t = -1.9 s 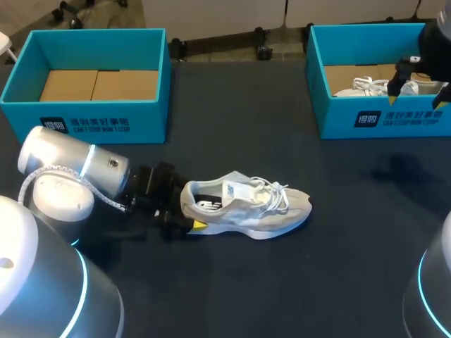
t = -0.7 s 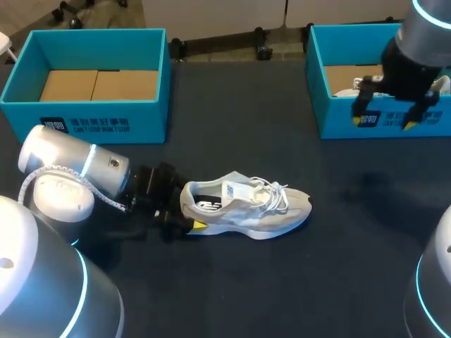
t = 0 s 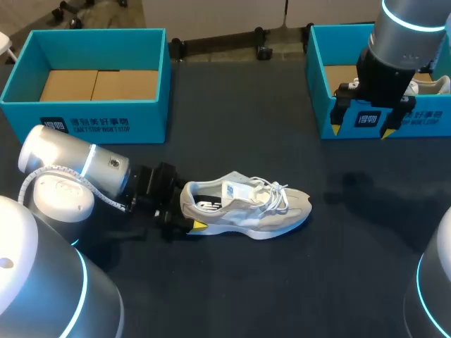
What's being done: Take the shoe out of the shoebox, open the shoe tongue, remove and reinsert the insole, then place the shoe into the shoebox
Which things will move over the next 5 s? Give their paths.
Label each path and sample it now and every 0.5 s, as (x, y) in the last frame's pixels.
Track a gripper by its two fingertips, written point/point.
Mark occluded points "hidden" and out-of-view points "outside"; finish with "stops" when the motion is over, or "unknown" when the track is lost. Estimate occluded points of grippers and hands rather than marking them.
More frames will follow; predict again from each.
robot's right gripper: (337, 133)/(378, 136) (317, 140)/(359, 146) (277, 157)/(319, 161) (245, 170)/(286, 173) (242, 168)/(283, 170) (233, 172)/(274, 173) (221, 185)/(261, 181) (212, 191)/(251, 185) (211, 195)/(248, 188) (215, 206)/(251, 197) (230, 202)/(264, 192)

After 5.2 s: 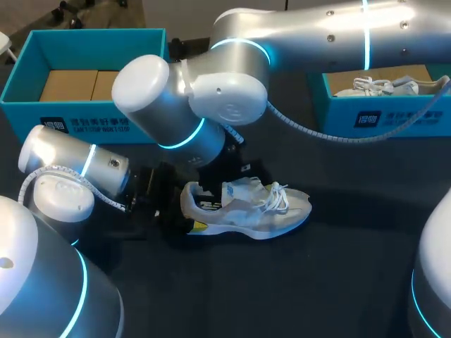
robot's right gripper: (234, 200)/(268, 190) (251, 194)/(266, 190) (262, 189)/(274, 186) (276, 189)/(277, 189) (290, 198)/(291, 197) (293, 208)/(308, 206) (290, 209)/(312, 206) (283, 205)/(320, 198) (265, 184)/(302, 175) (240, 169)/(279, 161) (246, 173)/(283, 167)

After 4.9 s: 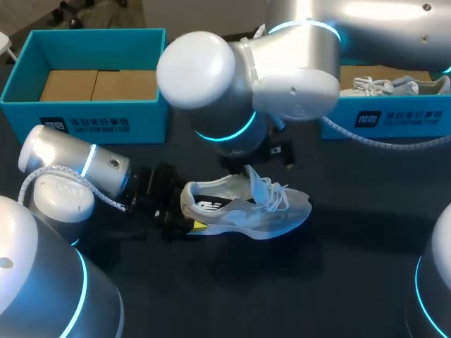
robot's right gripper: (247, 173)/(286, 166) (254, 180)/(270, 177) (282, 179)/(283, 179) (293, 196)/(294, 196) (290, 207)/(300, 206) (280, 201)/(302, 200) (274, 192)/(305, 190) (271, 175)/(306, 171) (248, 159)/(272, 156) (234, 158)/(234, 158) (224, 173)/(224, 173)

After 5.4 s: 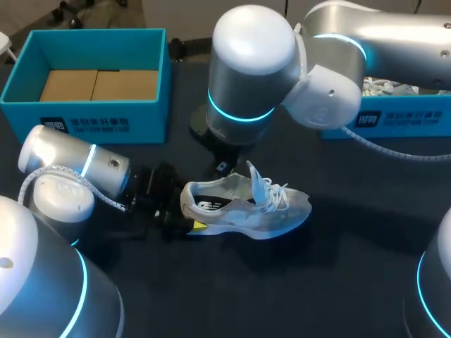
robot's right gripper: (225, 174)/(225, 174) (226, 177)/(226, 177) (219, 189)/(219, 189) (229, 199)/(229, 199) (234, 203)/(234, 203) (234, 205)/(236, 197) (232, 208)/(235, 198) (231, 211)/(233, 204) (235, 212)/(235, 211) (235, 209)/(235, 208) (239, 195)/(239, 195)

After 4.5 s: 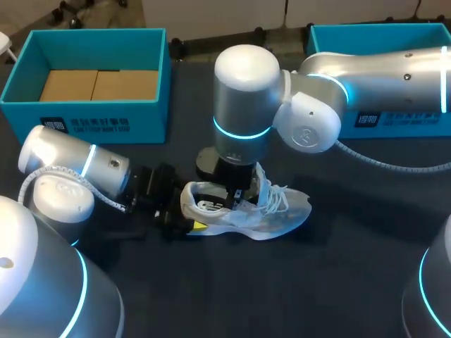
black insole: (246, 208) (245, 203) (245, 199) (241, 195) (233, 190) (227, 192) (221, 192) stops
robot's right gripper: (235, 209)/(235, 208) (239, 195)/(239, 195) (243, 189)/(243, 189) (241, 183)/(241, 183) (230, 178)/(230, 178) (219, 179)/(219, 179) (213, 185)/(212, 176) (215, 187)/(212, 161) (211, 189)/(211, 164) (212, 184)/(214, 167) (212, 179)/(212, 171)

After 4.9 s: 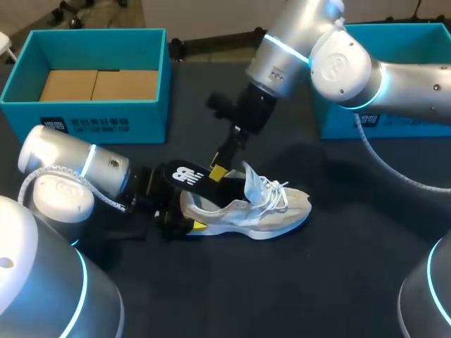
black insole: (222, 191) (222, 191) (222, 191) (221, 190) (214, 181) (208, 156) (202, 135) (198, 124) (186, 90) (183, 67) (185, 64)
robot's right gripper: (214, 180)/(215, 170) (206, 182)/(206, 176) (203, 186)/(202, 180) (201, 183)/(200, 182) (194, 170)/(194, 169) (190, 136)/(190, 135) (186, 118)/(186, 117) (178, 108)/(178, 107) (168, 67)/(169, 66) (170, 38)/(170, 38) (175, 40)/(175, 39)

